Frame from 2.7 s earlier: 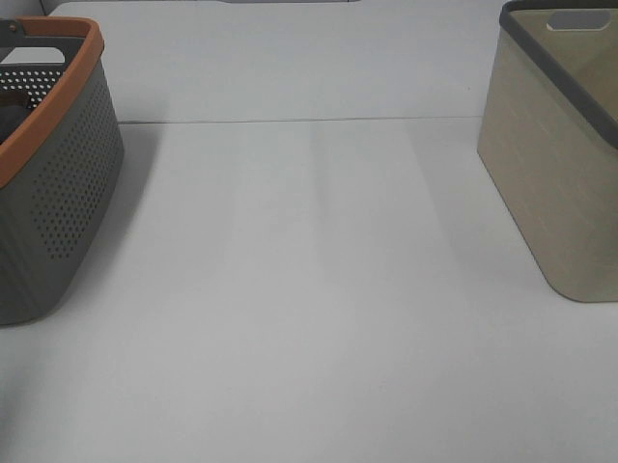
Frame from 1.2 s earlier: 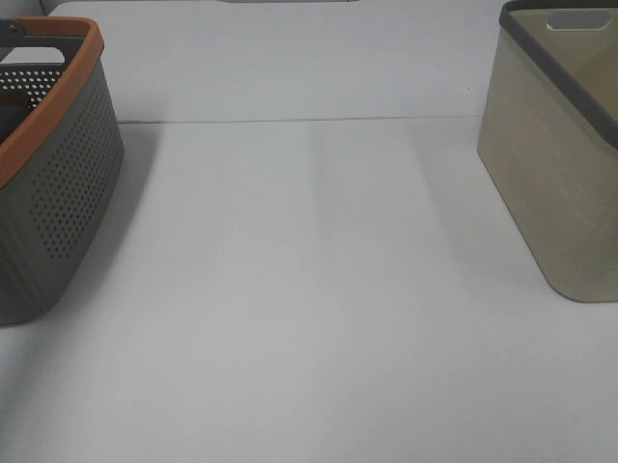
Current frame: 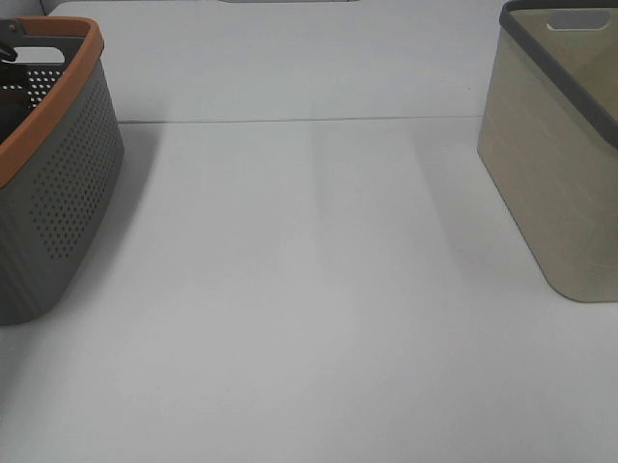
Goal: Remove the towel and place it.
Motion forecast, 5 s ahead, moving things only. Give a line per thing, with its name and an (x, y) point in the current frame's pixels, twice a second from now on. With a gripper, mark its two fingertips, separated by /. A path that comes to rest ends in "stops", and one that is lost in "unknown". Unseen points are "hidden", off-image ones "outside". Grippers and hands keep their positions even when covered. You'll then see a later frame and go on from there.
dark grey towel: (10, 121) (10, 121) (10, 121) (35, 116) (76, 109) (118, 102) (160, 95) (201, 88) (243, 81) (279, 76) (293, 78)
right gripper: outside outside outside outside outside outside outside outside outside (490, 81)/(589, 61) (390, 78)/(493, 53)

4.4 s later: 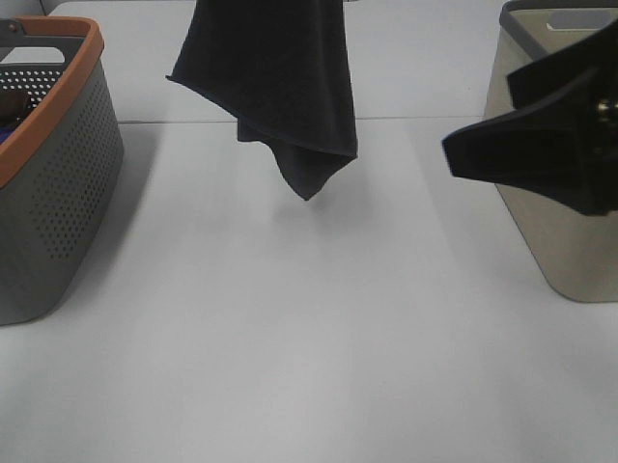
dark grey towel: (276, 75) (290, 77) (304, 80) (318, 82) (335, 75) (354, 75) (345, 76) (334, 76) (321, 77) (315, 80) (323, 83)
right gripper: (510, 82)/(608, 63) (410, 79)/(512, 55) (310, 76)/(416, 47) (209, 73)/(320, 39) (238, 51)/(346, 40) (269, 41)/(375, 39) (293, 45)/(375, 42) (322, 47)/(361, 45) (328, 57)/(345, 54) (316, 70)/(340, 64) (295, 80)/(346, 69)

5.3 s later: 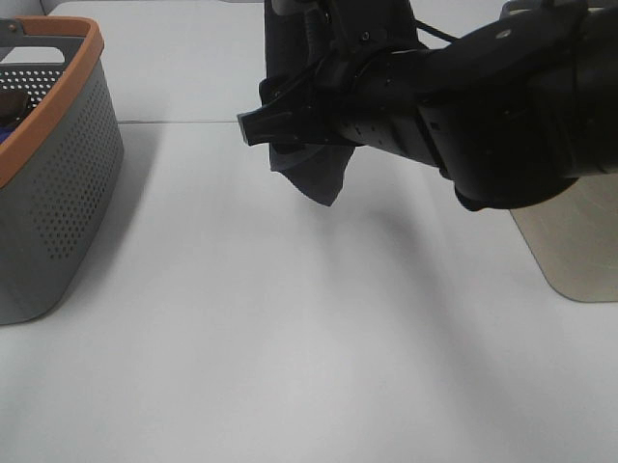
dark grey towel: (323, 83) (332, 84) (338, 85) (322, 88) (313, 93) (287, 113) (260, 121) (207, 140) (249, 132) (288, 104) (313, 72)
right gripper: (264, 87)/(362, 68) (282, 52)/(367, 44) (302, 23)/(368, 25) (325, 34)/(341, 34) (317, 51)/(329, 49) (309, 59)/(319, 55) (261, 60)/(270, 55) (142, 110)/(151, 103) (264, 119)/(274, 114) (368, 31)/(377, 29) outside

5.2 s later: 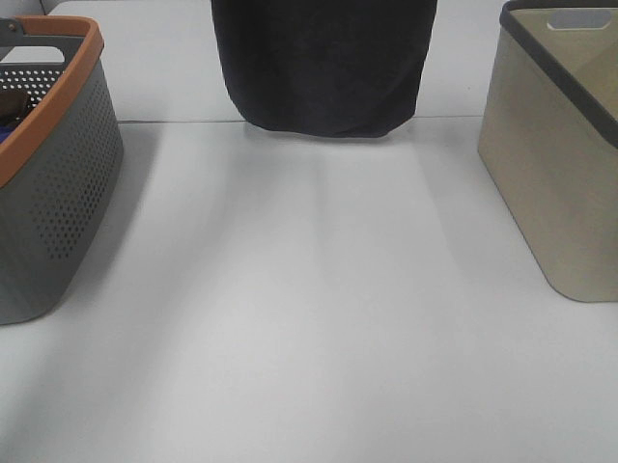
dark grey towel: (323, 60) (323, 100) (324, 142) (326, 183) (320, 213) (317, 229) stops
left gripper: outside (196, 66)/(205, 64) (197, 142)/(206, 140) (197, 221)/(205, 220) (172, 264)/(190, 266) (135, 247)/(206, 269) (132, 233)/(200, 261) (142, 223)/(206, 249) (118, 254)/(183, 282) (100, 214)/(167, 238) (33, 145)/(114, 170)
right gripper: outside (421, 68)/(429, 68) (426, 139)/(434, 139) (431, 214)/(438, 214) (429, 259)/(445, 259) (424, 278)/(489, 274) (411, 272)/(475, 265) (403, 268)/(468, 266) (405, 269)/(470, 267) (413, 256)/(479, 254) (430, 225)/(497, 223)

